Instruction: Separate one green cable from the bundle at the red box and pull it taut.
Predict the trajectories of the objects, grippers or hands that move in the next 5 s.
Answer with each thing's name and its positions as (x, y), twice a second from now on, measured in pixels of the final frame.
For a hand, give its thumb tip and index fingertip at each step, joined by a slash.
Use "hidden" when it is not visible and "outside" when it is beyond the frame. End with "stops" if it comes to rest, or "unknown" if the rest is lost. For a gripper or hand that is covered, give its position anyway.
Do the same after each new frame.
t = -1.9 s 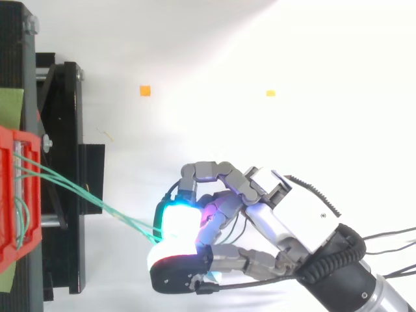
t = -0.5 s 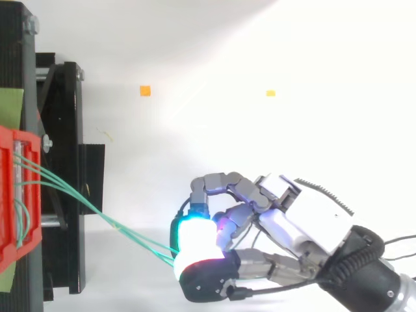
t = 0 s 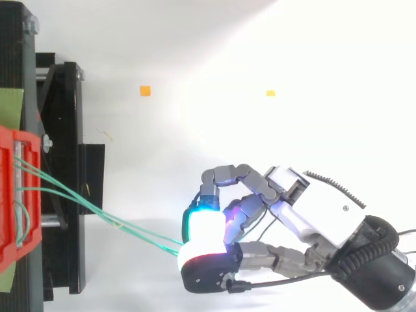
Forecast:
green cable: (143, 232) (142, 230) (144, 229) (145, 225) (147, 221) (148, 219) (146, 220) (145, 217) (144, 214) (143, 219) (143, 221)
green cable: (138, 235) (138, 236) (141, 231) (143, 228) (146, 224) (142, 218) (140, 218) (139, 216) (139, 215) (138, 219) (138, 222)
green cable: (146, 240) (146, 241) (143, 250) (142, 248) (140, 246) (130, 252) (127, 253) (128, 254) (129, 256) (127, 263) (127, 264)
robot hand: (180, 259)/(205, 253) (171, 268)/(198, 251) (176, 273)/(186, 242) (174, 268)/(191, 242) (171, 263)/(196, 242) (175, 261)/(184, 233) (171, 260)/(180, 232) (168, 248)/(189, 234) (166, 239)/(197, 236) (159, 250)/(192, 239) (159, 260)/(192, 241)

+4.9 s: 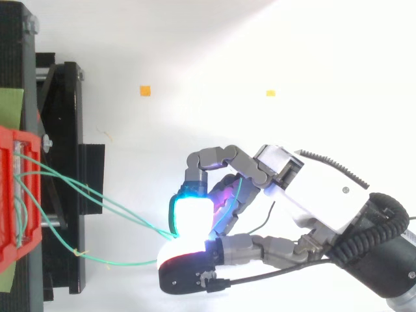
green cable: (143, 220) (142, 222) (142, 225) (141, 231) (144, 251) (150, 244) (166, 218) (182, 205) (192, 201) (195, 200) (196, 200)
green cable: (138, 222) (138, 224) (138, 226) (137, 233) (136, 252) (137, 246) (112, 214) (94, 161) (102, 175) (85, 147) (87, 165)
green cable: (127, 263) (129, 267) (131, 272) (134, 278) (138, 289) (132, 273) (92, 213) (91, 166) (89, 179) (88, 159) (90, 182)
robot hand: (159, 259)/(192, 240) (160, 263)/(193, 245) (160, 267)/(193, 249) (161, 277)/(194, 258) (167, 301)/(200, 280) (186, 290)/(218, 275) (218, 263)/(245, 258) (248, 248)/(272, 245) (268, 244)/(292, 241) (274, 243)/(300, 240) (275, 243)/(301, 240)

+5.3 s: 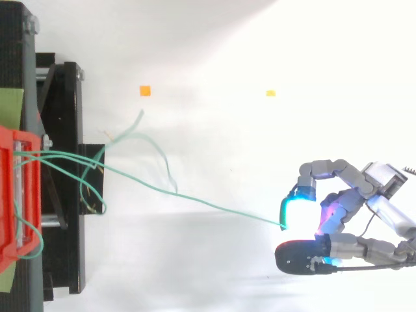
green cable: (90, 161) (87, 148) (88, 160) (89, 159) (89, 164) (87, 154) (88, 165) (86, 156) (87, 161) stops
green cable: (94, 173) (92, 157) (92, 172) (93, 172) (93, 180) (92, 166) (93, 179) (93, 167) (95, 172) stops
robot hand: (275, 243)/(301, 240) (275, 245)/(301, 242) (276, 248)/(300, 244) (277, 250)/(299, 246) (276, 251)/(299, 246) (276, 249)/(299, 245) (276, 251)/(297, 246) (276, 250)/(293, 245) stops

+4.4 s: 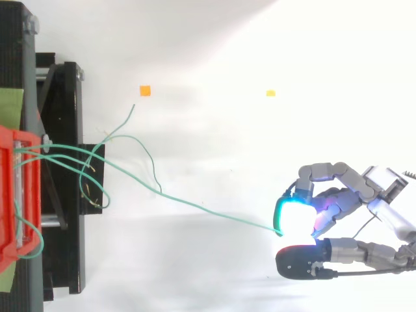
green cable: (193, 205) (193, 206) (193, 206) (193, 206) (193, 207) (193, 207) (190, 211) (146, 192) (101, 163) (116, 179) (113, 172)
green cable: (86, 159) (87, 160) (87, 161) (87, 159) (86, 159) (86, 159) (86, 159) (80, 153) (78, 150) (89, 157) (83, 150)
green cable: (94, 170) (94, 171) (94, 172) (94, 170) (94, 170) (94, 170) (94, 169) (89, 160) (90, 155) (99, 163) (94, 156)

